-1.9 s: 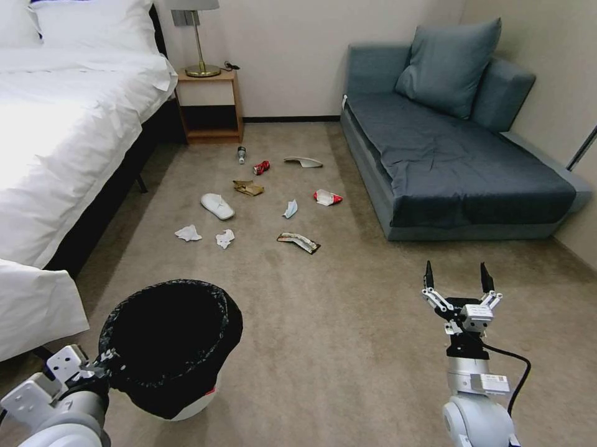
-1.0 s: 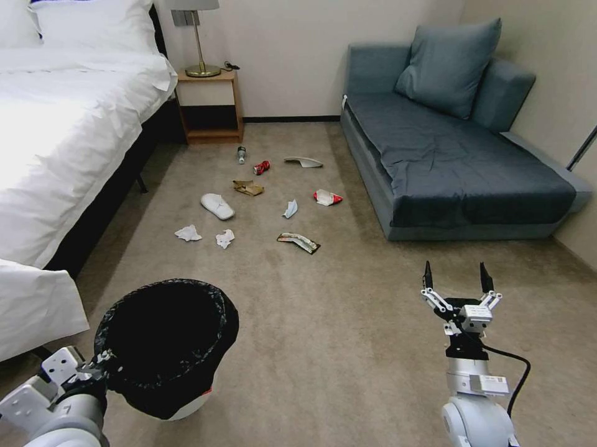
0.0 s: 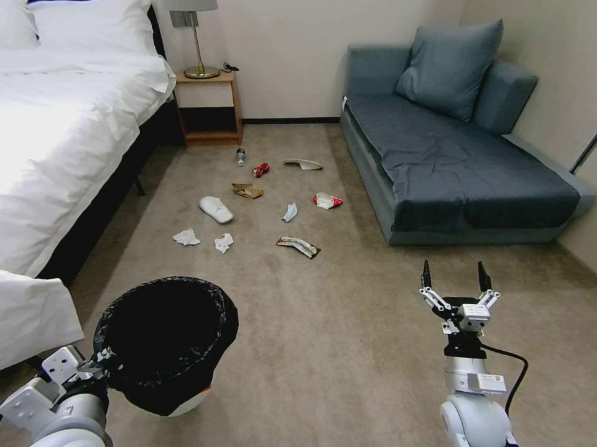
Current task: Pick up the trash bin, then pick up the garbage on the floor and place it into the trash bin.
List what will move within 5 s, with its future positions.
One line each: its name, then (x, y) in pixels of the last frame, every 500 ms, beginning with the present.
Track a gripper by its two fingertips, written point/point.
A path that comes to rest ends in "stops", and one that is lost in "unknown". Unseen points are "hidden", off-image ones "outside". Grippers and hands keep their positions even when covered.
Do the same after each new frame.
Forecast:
trash bin with black liner: (166, 345) (163, 343) (165, 342) (167, 341) (167, 340) (165, 338) (162, 336) (160, 333) (159, 330) stops
long snack wrapper: (298, 246) (299, 254) (299, 269) (299, 284) (300, 301) (302, 325) (303, 350) (304, 359) (304, 359) (315, 360) (346, 366)
crumpled white tissue: (224, 243) (222, 250) (218, 265) (215, 279) (212, 291) hidden hidden hidden hidden (215, 346) (244, 336)
robot's left gripper: (106, 349)/(109, 347) (104, 348)/(106, 346) (106, 346)/(109, 345) (107, 346)/(109, 344) (107, 345)/(110, 343) (105, 344)/(108, 342) (103, 343)/(105, 341) (98, 339)/(100, 337) stops

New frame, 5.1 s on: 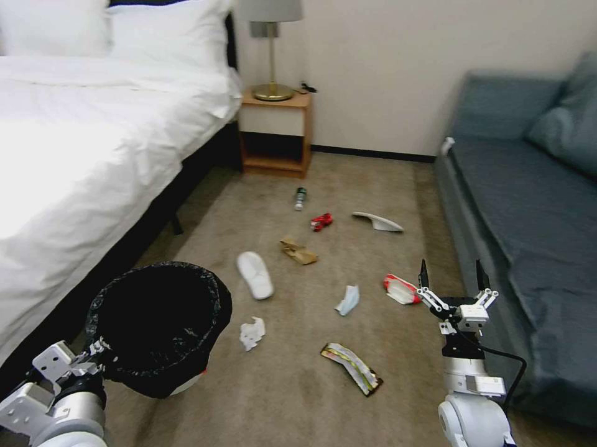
trash bin with black liner: (160, 328) (155, 327) (152, 326) (151, 324) (148, 325) (149, 323) (149, 324) (148, 324) (149, 323) (160, 333) (193, 348)
long snack wrapper: (353, 367) (370, 374) (384, 379) (384, 379) (384, 379) (384, 379) (384, 379) (383, 379) (383, 377) (371, 344) (347, 298)
crumpled white tissue: (252, 333) (271, 330) (286, 328) stops
robot's left gripper: (98, 337)/(100, 335) (93, 338)/(96, 336) (89, 335)/(92, 333) (89, 333)/(91, 331) (85, 333)/(87, 331) (87, 332)/(89, 330) (87, 333)/(90, 331) (85, 333)/(87, 331) (86, 332)/(88, 330) (90, 333)/(92, 331) (130, 349)/(132, 348)
robot's right gripper: (476, 264)/(424, 263) (471, 269)/(420, 268) (454, 302)/(411, 302) (418, 333)/(383, 339) (383, 358)/(352, 370) (385, 366)/(357, 380) (394, 364)/(370, 373) (383, 371)/(373, 375) (387, 373)/(378, 376) (380, 363)/(380, 363) (357, 295)/(357, 295)

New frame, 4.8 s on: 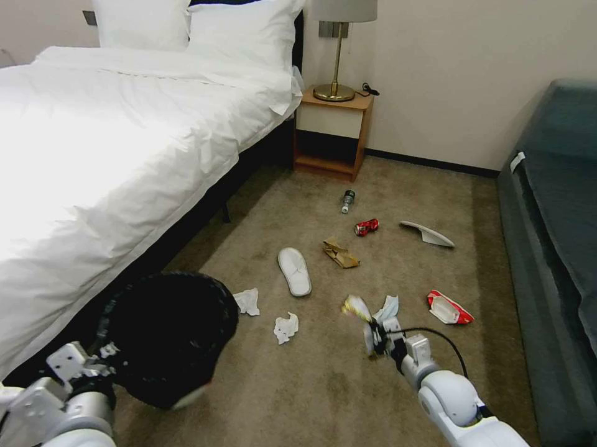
trash bin with black liner: (167, 340) (231, 361) (260, 358) (276, 356) (273, 355) (250, 348) (199, 331) (147, 314) stops
long snack wrapper: (362, 322) (326, 262) (282, 286) (255, 313) (256, 347) (240, 365) (195, 350) (149, 335) stops
robot's left gripper: (106, 341)/(108, 339) (178, 352)/(180, 351) (217, 346)/(219, 346) (224, 342)/(226, 341) (221, 342)/(223, 341) (211, 339)/(213, 338) (130, 321)/(132, 320) (87, 326)/(89, 324) stops
robot's right gripper: (371, 328)/(371, 328) (333, 264)/(333, 264) (286, 278)/(286, 278) (270, 309)/(270, 309) (278, 302)/(266, 324) (293, 291)/(270, 332) (386, 234)/(348, 240) (446, 254)/(401, 252) (436, 260)/(392, 260) (430, 260)/(386, 261) (427, 261)/(383, 262)

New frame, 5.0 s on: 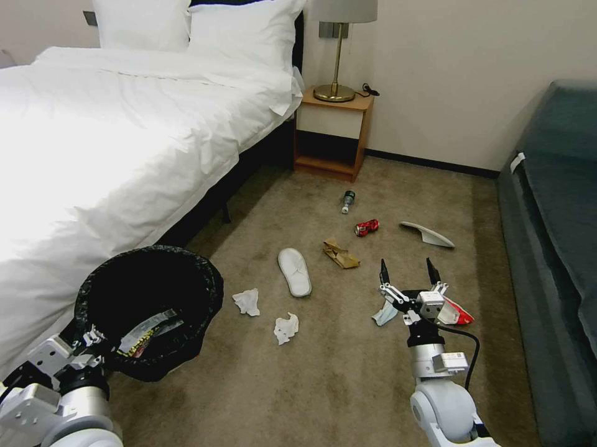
crumpled white tissue: (286, 328) (286, 328) (286, 328) (286, 336) (285, 345) (285, 359) (284, 379) stops
robot's right gripper: (427, 261)/(383, 262) (426, 261)/(383, 263) (424, 261)/(381, 262) (424, 261)/(381, 263) (424, 263)/(381, 264) (424, 263)/(381, 264) (422, 264)/(379, 265) (398, 301)/(360, 297) (335, 350)/(301, 348) (281, 362)/(248, 364) (280, 369)/(248, 372)

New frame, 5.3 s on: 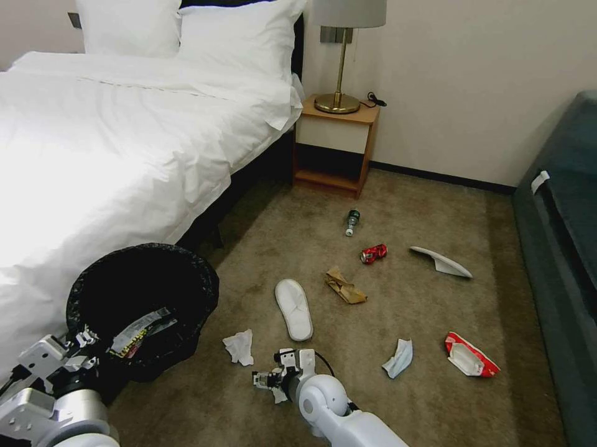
trash bin with black liner: (143, 312) (143, 311) (143, 311) (144, 311) (145, 312) (153, 318) (185, 333) (228, 349) (246, 355) (247, 351) (243, 345)
long snack wrapper: (142, 332) (142, 332) (142, 332) (143, 332) (144, 332) (153, 338) (181, 352) (220, 367) (236, 372) (238, 369) (236, 363)
crumpled white tissue: (284, 382) (284, 382) (284, 382) (284, 382) (284, 382) (287, 364) (279, 308) (262, 271) (247, 276) (242, 288) (242, 297)
robot's left gripper: (80, 324)/(82, 322) (80, 324)/(83, 322) (81, 323)/(83, 322) (81, 323)/(83, 321) (82, 323)/(84, 321) (90, 328)/(93, 326) (122, 338)/(125, 336) (173, 348)/(175, 346) (199, 351)/(201, 350) (189, 342)/(191, 341) (187, 338)/(189, 337)
robot's right gripper: (284, 371)/(253, 374) (295, 370)/(263, 374) (305, 373)/(273, 378) (298, 372)/(279, 374) (290, 375)/(287, 376) (291, 357)/(291, 357) (288, 295)/(287, 295) (274, 254)/(274, 254) (257, 258)/(257, 258) (253, 279)/(253, 280) (256, 281)/(249, 286)

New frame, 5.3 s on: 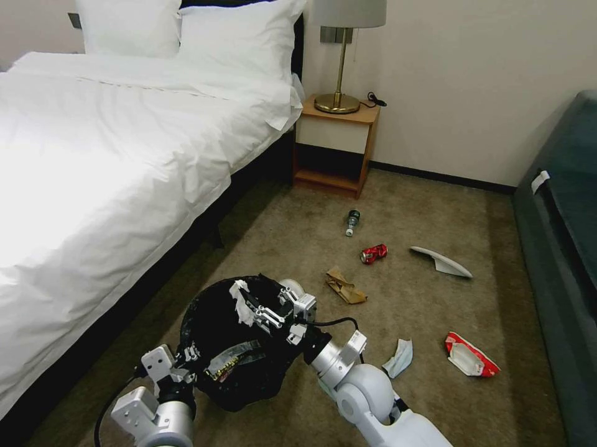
trash bin with black liner: (241, 342) (242, 344) (243, 344) (243, 344) (243, 344) (243, 343) (202, 325) (173, 319) (156, 316) stops
long snack wrapper: (235, 360) (236, 362) (235, 362) (234, 361) (234, 361) (233, 360) (198, 344) (171, 340) (157, 337) stops
crumpled white tissue: (243, 303) (238, 316) (243, 314) (247, 310) hidden hidden hidden hidden hidden hidden hidden
robot's left gripper: (189, 339)/(191, 338) (191, 341)/(193, 339) (189, 341)/(191, 339) (189, 340)/(191, 339) (188, 340)/(190, 339) (187, 339)/(189, 338) (146, 330)/(148, 329) (103, 328)/(105, 326) (94, 329)/(97, 327) stops
robot's right gripper: (261, 278)/(243, 291) (270, 278)/(238, 300) (285, 291)/(252, 298) (283, 304)/(248, 304) (290, 303)/(254, 308) (302, 279)/(266, 289) (365, 208)/(319, 222) (441, 219)/(388, 223) (449, 224)/(396, 226) (435, 232)/(386, 235) (428, 234)/(380, 237)

